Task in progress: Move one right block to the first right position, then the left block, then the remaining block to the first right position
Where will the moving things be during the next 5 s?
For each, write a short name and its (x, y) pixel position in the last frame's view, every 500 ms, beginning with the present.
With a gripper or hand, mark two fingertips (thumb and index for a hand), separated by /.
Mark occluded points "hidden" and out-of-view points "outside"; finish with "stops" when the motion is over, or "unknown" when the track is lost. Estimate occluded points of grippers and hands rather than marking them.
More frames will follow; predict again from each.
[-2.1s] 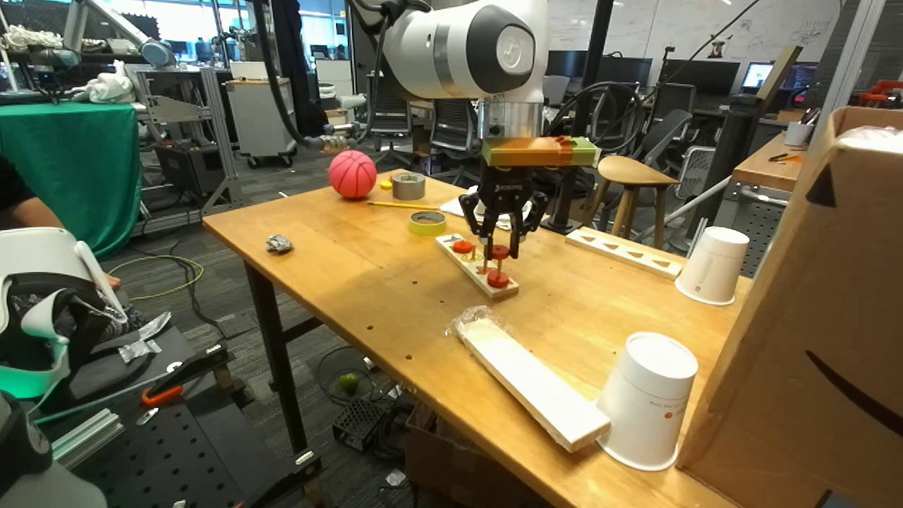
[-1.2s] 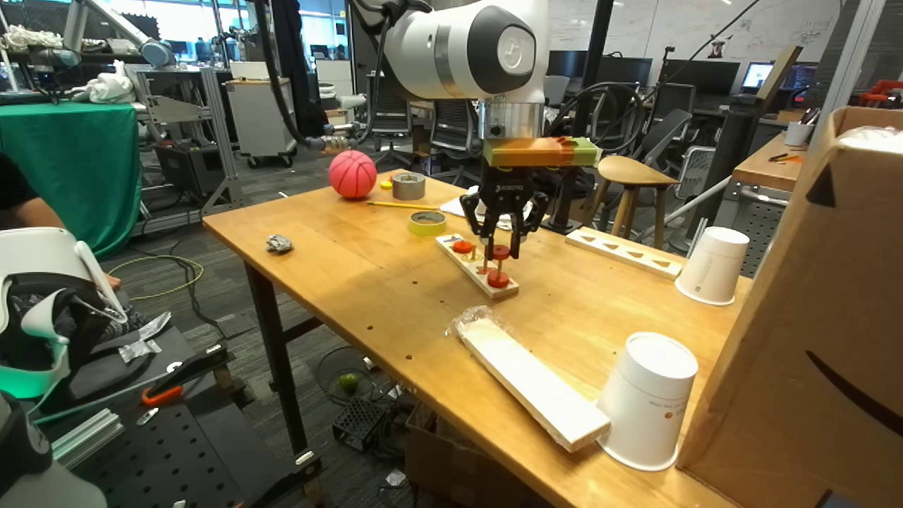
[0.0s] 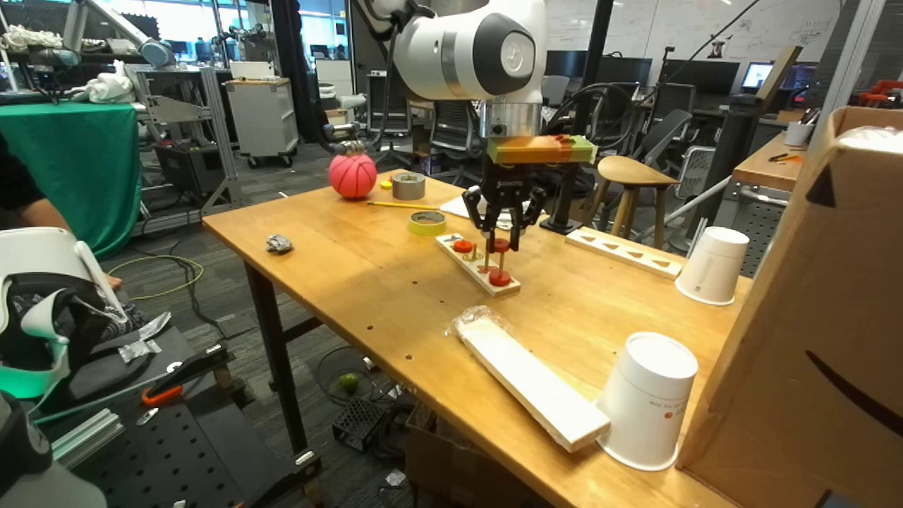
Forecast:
red-orange ring block: (499, 246) (501, 240) (510, 234) (520, 231) (529, 236) (520, 243) (508, 246) stops
human hand: (109, 285)/(117, 286) (109, 285)/(117, 286) (109, 285)/(117, 286) (107, 287)/(117, 287) (87, 276)/(101, 276) (17, 216)/(42, 220) outside outside (37, 187)/(53, 186) (80, 260)/(97, 260) (85, 271)/(102, 271)
gripper: (514, 250)/(493, 253) (514, 246)/(495, 249) (524, 235)/(506, 238) (535, 232)/(517, 235) (544, 240)/(525, 242) (535, 247)/(515, 250) (522, 252)/(501, 254) (514, 252)/(493, 254) (517, 252)/(496, 254) (522, 250)/(501, 253) (526, 249)/(505, 251)

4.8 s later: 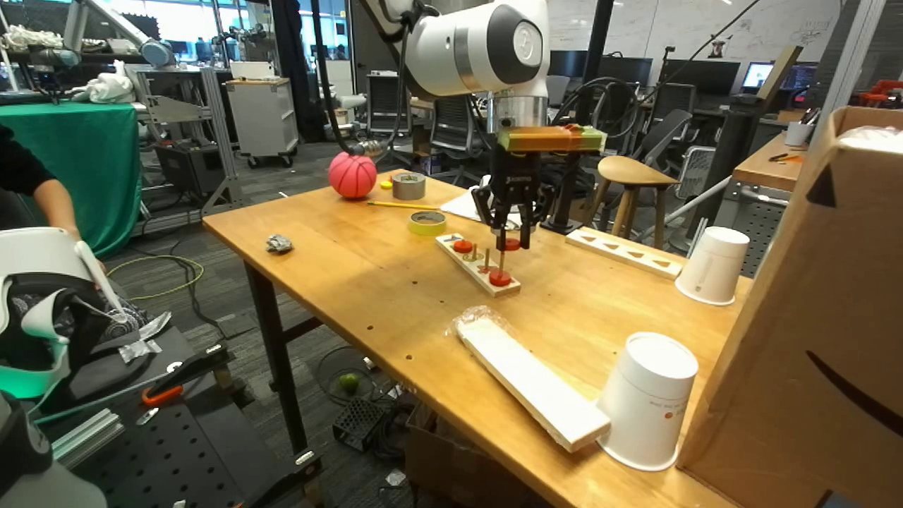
red-orange ring block: (509, 244) (500, 247) (491, 249) (486, 250) (498, 247) (507, 246) (514, 246) (514, 245) (510, 249) (505, 251) (499, 249)
human hand: (85, 271)/(102, 271) outside outside (96, 271)/(109, 274) (98, 272)/(112, 275) (103, 271)/(117, 273) (104, 270)/(117, 272) (95, 270)/(108, 272) (89, 266)/(102, 266) (101, 269)/(114, 270) (104, 270)/(116, 273)
gripper: (524, 249)/(504, 251) (526, 250)/(505, 252) (508, 254)/(485, 256) (501, 255)/(479, 257) (511, 254)/(489, 256) (525, 250)/(503, 252) (528, 250)/(507, 253) (528, 250)/(507, 252) (526, 253)/(504, 256) (520, 256)/(498, 258) (512, 253)/(491, 255)

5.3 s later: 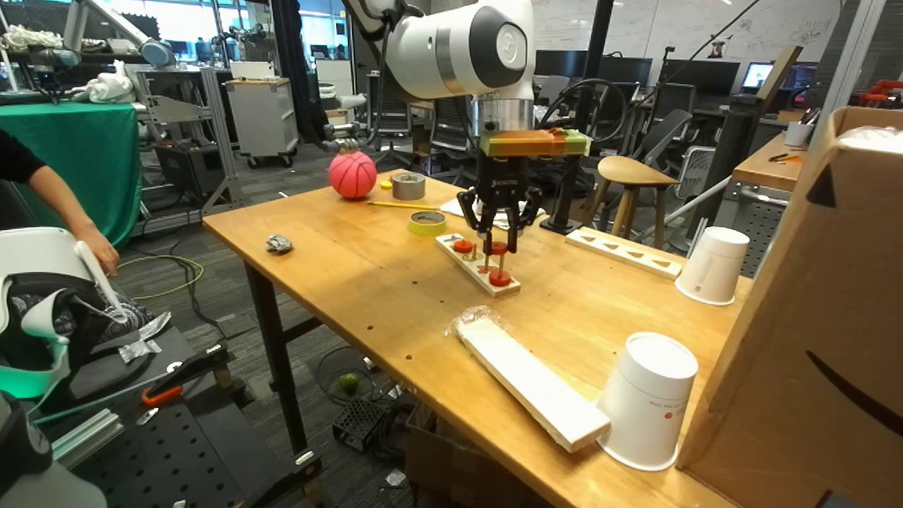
red-orange ring block: (497, 248) (501, 250) (513, 258) (513, 264) (511, 276) stops
gripper: (512, 252)/(490, 255) (515, 254)/(493, 256) (529, 264)/(506, 266) (529, 269)/(501, 271) (535, 223)/(488, 231) (509, 219)/(469, 227) (503, 233)/(464, 237) (499, 235)/(461, 238) (490, 236)/(453, 244) (494, 249)/(456, 259) (495, 245)/(458, 256)

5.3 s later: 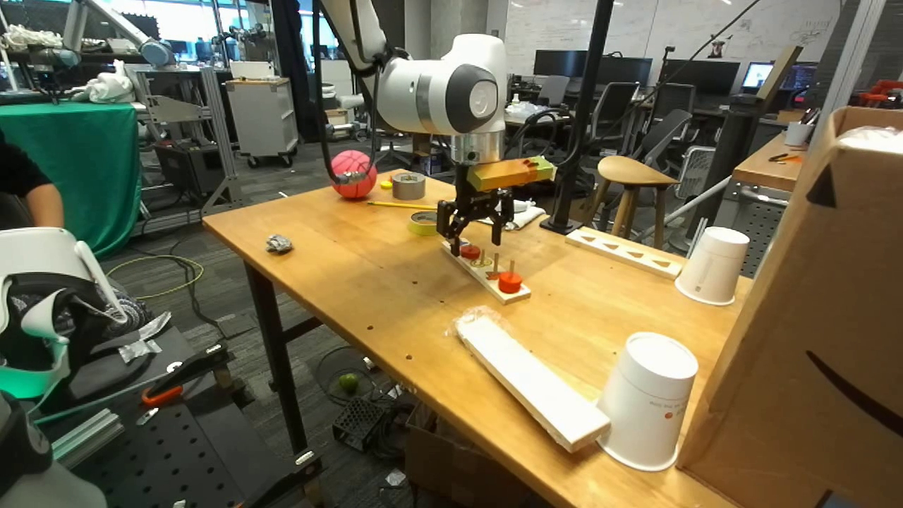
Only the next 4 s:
gripper: (495, 245)/(457, 255) (489, 244)/(454, 255) (480, 251)/(460, 257) stops

